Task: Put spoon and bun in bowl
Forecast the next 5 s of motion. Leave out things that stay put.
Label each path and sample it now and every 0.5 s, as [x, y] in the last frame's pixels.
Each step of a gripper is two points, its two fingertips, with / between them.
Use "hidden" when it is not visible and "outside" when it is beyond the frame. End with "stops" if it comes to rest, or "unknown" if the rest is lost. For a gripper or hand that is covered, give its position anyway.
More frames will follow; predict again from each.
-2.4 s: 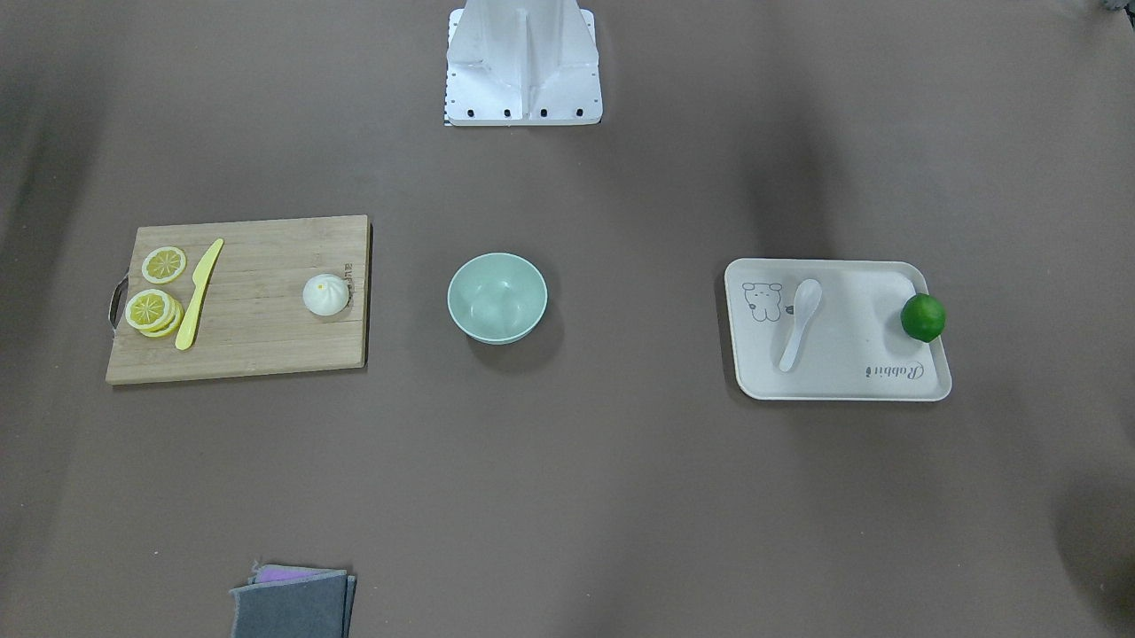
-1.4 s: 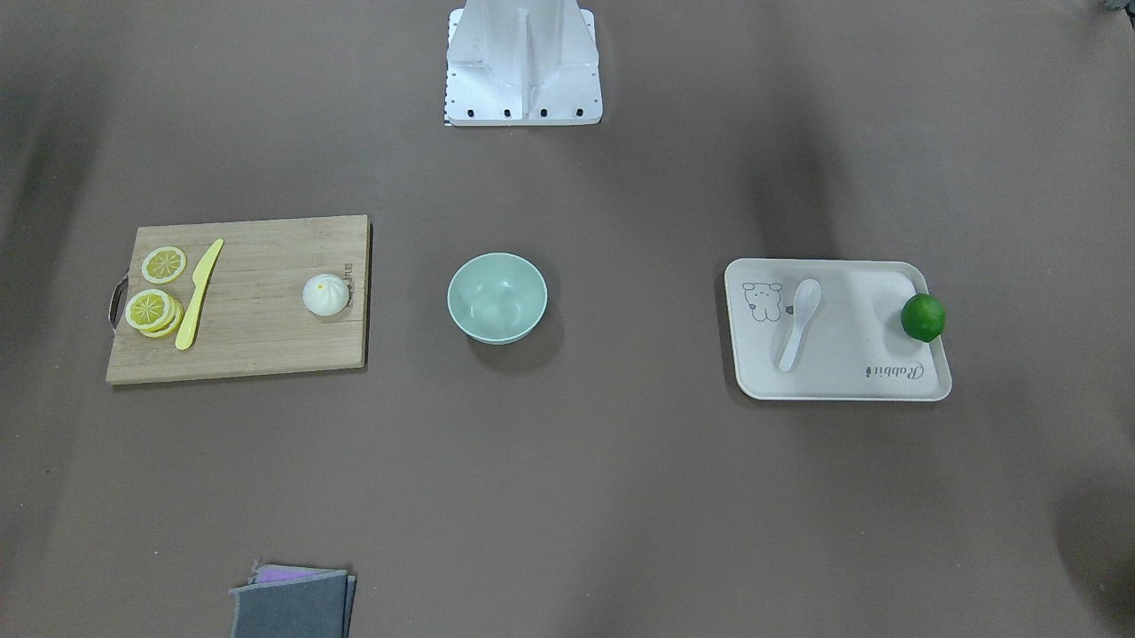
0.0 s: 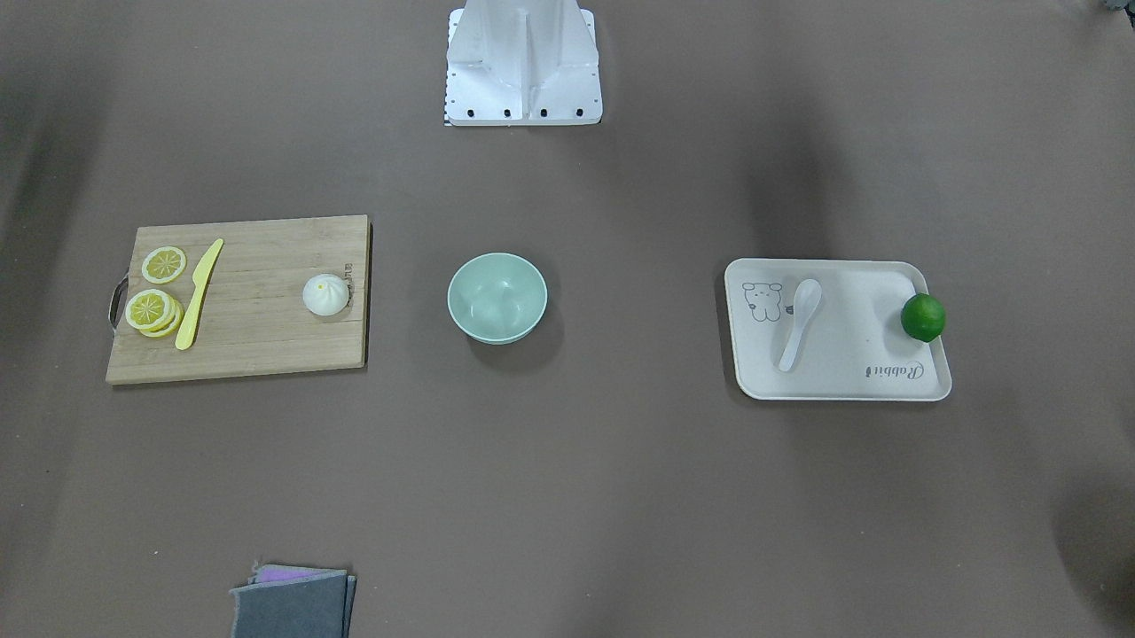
white spoon: [802, 321] [802, 321] [802, 321] [802, 321] [802, 321] [802, 321] [802, 321] [803, 322] [805, 323] [795, 317] [766, 300]
robot's left gripper: outside outside outside outside [1085, 297]/[1011, 272] [900, 334]/[834, 309] [834, 345]/[778, 325] [820, 356]/[773, 337] [813, 352]/[778, 339] [806, 332]/[801, 330] [812, 297]/[806, 295]

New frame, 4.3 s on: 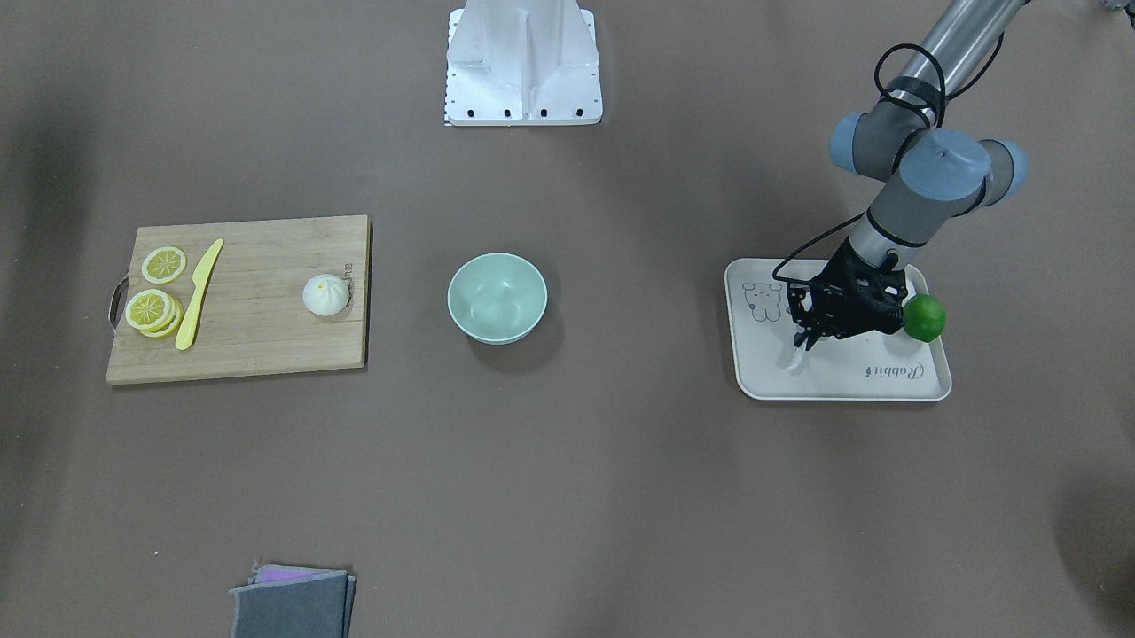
white spoon: [807, 324] [778, 308] [750, 291] [707, 277] [575, 282] [563, 276] [547, 271] [524, 268] [501, 270] [492, 281] [503, 304]
white bun: [324, 294] [324, 294] [324, 294] [324, 294] [324, 294] [331, 296] [341, 302] [350, 307] [361, 307] [372, 305] [384, 302]
robot's left gripper: [805, 346]/[795, 342] [811, 308]/[806, 306] [779, 304]/[773, 303] [660, 306]/[654, 305] [581, 312]/[575, 312] [568, 306]/[563, 306] [558, 301]/[552, 301] [518, 299]/[513, 299] [496, 299]/[490, 298] [498, 315]/[492, 315] [512, 343]/[506, 342]
robot's right gripper: outside outside [59, 265]/outside [267, 278]/[204, 283] [347, 280]/[288, 285] [362, 290]/[318, 293] [347, 300]/[334, 301] [362, 303]/[354, 304] [373, 302]/[366, 303] [378, 301]/[371, 302] [396, 296]/[389, 297]

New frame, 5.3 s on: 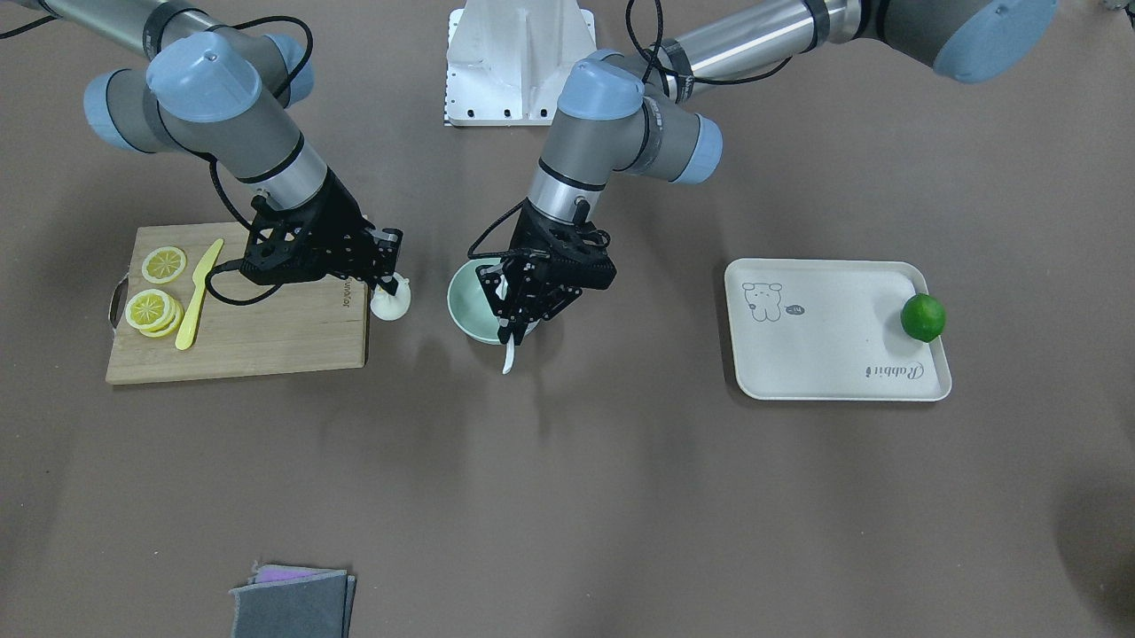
white bun: [390, 299] [430, 292] [449, 283] [467, 274] [513, 287] [505, 286] stops
robot's left gripper: [525, 342]/[498, 340] [610, 327]/[545, 311] [829, 337]/[762, 316] [963, 355]/[892, 340] [1121, 364]/[1039, 347] outside/[1082, 337] outside outside outside outside outside
robot's right gripper: [412, 295]/[404, 296] [461, 295]/[453, 295] [502, 299]/[494, 299] [513, 277]/[473, 276] [525, 254]/[456, 250] [504, 247]/[429, 248] [271, 255]/[187, 262] [70, 306]/outside outside outside outside

